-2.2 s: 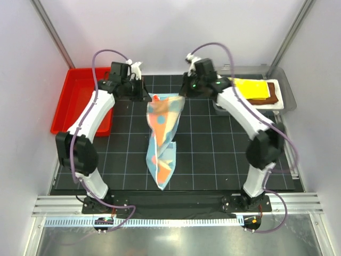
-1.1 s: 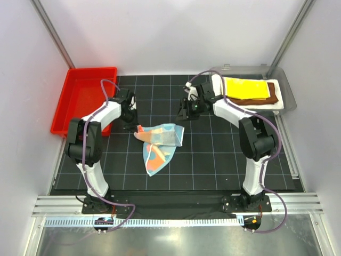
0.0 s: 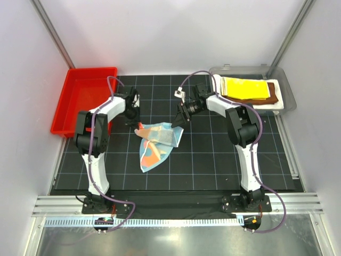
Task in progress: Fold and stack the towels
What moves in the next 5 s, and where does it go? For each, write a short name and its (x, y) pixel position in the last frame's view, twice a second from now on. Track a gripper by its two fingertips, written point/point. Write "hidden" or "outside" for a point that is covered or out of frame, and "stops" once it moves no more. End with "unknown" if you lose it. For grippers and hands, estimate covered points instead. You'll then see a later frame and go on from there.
blue polka-dot towel: (158, 143) (158, 142) (159, 142) (163, 127) (170, 130) (181, 133) (174, 128) (172, 128) (171, 132) (171, 139) (172, 143)
robot's left gripper: (138, 129)/(138, 129) (138, 128)/(138, 128) (141, 127)/(141, 127) (141, 94)/(141, 94) (153, 116)/(153, 116) (152, 90)/(152, 90) (152, 87)/(152, 87) (155, 86)/(155, 86) (151, 105)/(151, 105) (151, 129)/(151, 129) (150, 146)/(150, 146)
robot's right gripper: (171, 127)/(173, 125) (173, 130)/(174, 128) (175, 129)/(175, 128) (189, 90)/(189, 89) (212, 112)/(213, 112) (214, 89)/(214, 89) (197, 86)/(197, 86) (190, 87)/(191, 86) (192, 104)/(193, 104) (192, 135)/(192, 135) (194, 146)/(194, 146)

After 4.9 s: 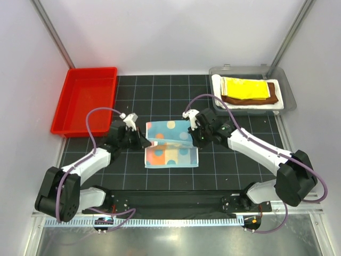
blue polka-dot towel: (172, 142) (172, 145) (172, 146) (172, 146) (172, 146) (172, 146) (172, 146) (170, 149) (169, 154) (168, 158) (168, 159)
robot's left gripper: (150, 143)/(150, 143) (145, 151)/(150, 150) (141, 154)/(147, 152) (145, 162)/(151, 160) (148, 164)/(151, 162) (150, 163)/(150, 163) (149, 156)/(149, 156) (143, 170)/(143, 170) (146, 166)/(146, 166) (142, 180)/(142, 180) (143, 180)/(143, 180)
robot's right gripper: (194, 144)/(195, 144) (193, 159)/(196, 157) (194, 157)/(198, 156) (202, 162)/(208, 163) (200, 159)/(206, 162) (199, 159)/(201, 160) (197, 156)/(198, 156) (198, 168)/(198, 168) (196, 161)/(196, 161) (198, 172)/(199, 172) (198, 175)/(198, 175)

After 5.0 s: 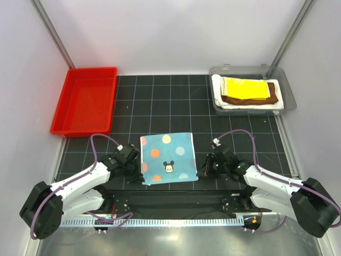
blue polka-dot towel: (168, 159) (168, 159) (168, 159) (168, 159) (168, 159) (168, 159) (169, 149) (171, 141) (172, 145) (174, 149) (174, 151)
robot's left gripper: (143, 180)/(143, 180) (138, 160)/(147, 157) (144, 123)/(151, 125) (146, 132)/(148, 133) (142, 133)/(144, 134) (141, 136)/(144, 137) (145, 127)/(145, 127) (144, 121)/(144, 121) (146, 137)/(146, 137) (150, 149)/(150, 149) (147, 152)/(147, 152)
robot's right gripper: (198, 174)/(198, 174) (194, 152)/(201, 153) (184, 122)/(189, 120) (189, 134)/(193, 132) (189, 133)/(192, 132) (189, 134)/(190, 133) (192, 128)/(192, 128) (196, 119)/(196, 118) (198, 127)/(198, 127) (203, 140)/(203, 140) (199, 153)/(199, 153)

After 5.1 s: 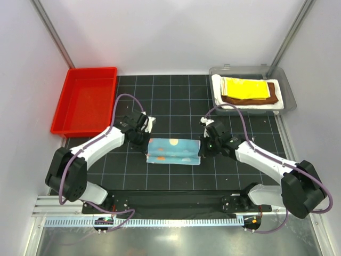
blue polka-dot towel: (174, 151) (174, 153) (174, 153) (174, 153) (173, 153) (171, 154) (169, 152) (177, 139) (198, 115) (218, 91) (233, 86)
robot's left gripper: (147, 153)/(147, 153) (141, 158)/(147, 159) (151, 157)/(156, 157) (147, 155)/(155, 154) (141, 155)/(149, 154) (143, 158)/(149, 157) (135, 143)/(142, 142) (130, 141)/(138, 139) (138, 141)/(145, 140) stops
robot's right gripper: (199, 154)/(200, 154) (198, 159)/(202, 159) (192, 156)/(197, 157) (191, 153)/(203, 154) (190, 153)/(199, 154) (191, 156)/(192, 156) (189, 152)/(191, 152) (193, 123)/(194, 123) (209, 91)/(210, 91) (234, 86)/(235, 86) (260, 79)/(261, 80)

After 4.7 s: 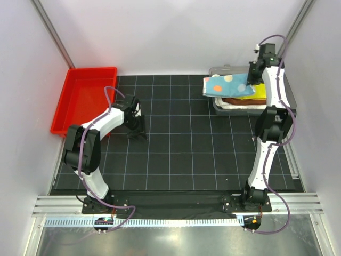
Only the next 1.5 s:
blue polka-dot towel: (229, 86) (237, 87) (244, 87) (244, 87)
robot's left gripper: (139, 139)/(146, 138) (139, 140)/(146, 138) (140, 115)/(149, 114) (131, 105)/(146, 107)
robot's right gripper: (248, 85)/(249, 85) (258, 77)/(269, 81) (252, 74)/(269, 82) (223, 102)/(239, 107)

